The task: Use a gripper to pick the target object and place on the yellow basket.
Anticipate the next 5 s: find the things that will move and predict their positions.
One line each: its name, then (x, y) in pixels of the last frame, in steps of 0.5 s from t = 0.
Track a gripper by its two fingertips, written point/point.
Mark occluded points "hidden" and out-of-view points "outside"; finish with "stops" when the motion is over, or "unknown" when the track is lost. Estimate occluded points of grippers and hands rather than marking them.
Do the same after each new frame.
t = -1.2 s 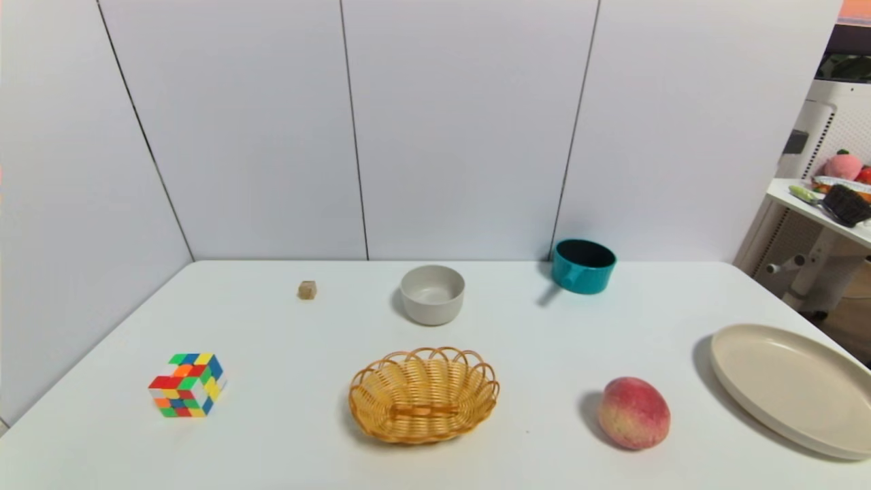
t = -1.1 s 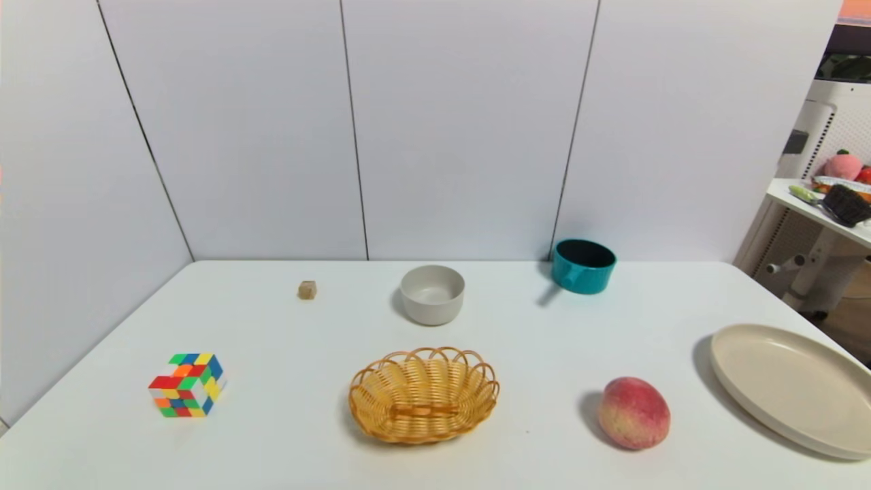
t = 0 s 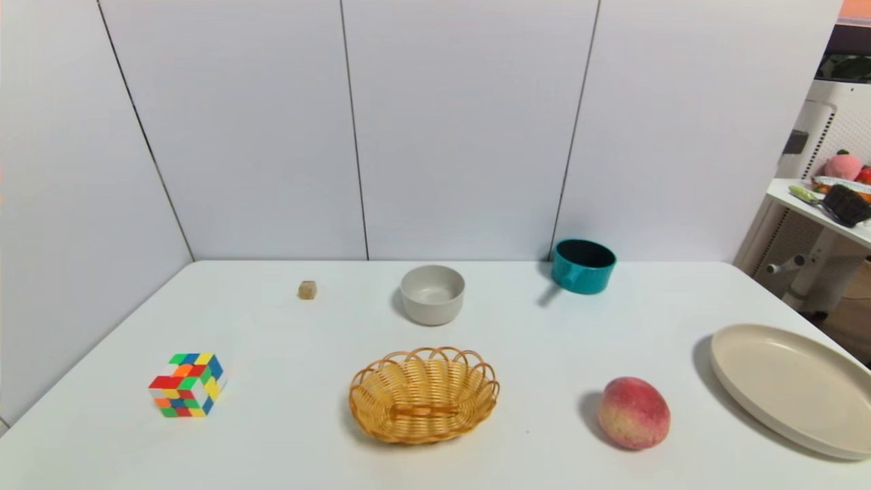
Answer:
small wooden cube: (308, 290) (308, 290) (308, 290) (308, 290) (308, 290) (308, 291) (309, 292) (327, 292) (361, 345) (391, 404) (408, 412)
robot's left gripper: outside/(37, 476) (41, 218)/(135, 215) (241, 206)/(302, 207) (288, 260)/(337, 264) (287, 275)/(334, 279) (291, 278)/(327, 281) (305, 273)/(314, 273) (325, 266)/(334, 267) (368, 310)/(379, 314) (403, 366)/(414, 376) (418, 341)/(456, 372)

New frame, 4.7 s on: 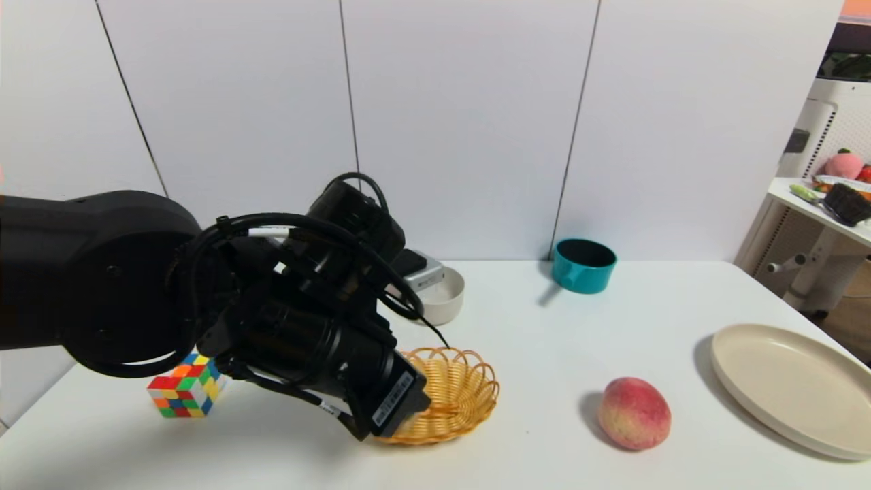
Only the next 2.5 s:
small wooden cube: (404, 418) (411, 406) (417, 395) (423, 384) stops
robot's left gripper: (411, 357)/(436, 378) (412, 323)/(459, 360) (230, 297)/(286, 346) (51, 401)/(140, 438) outside outside

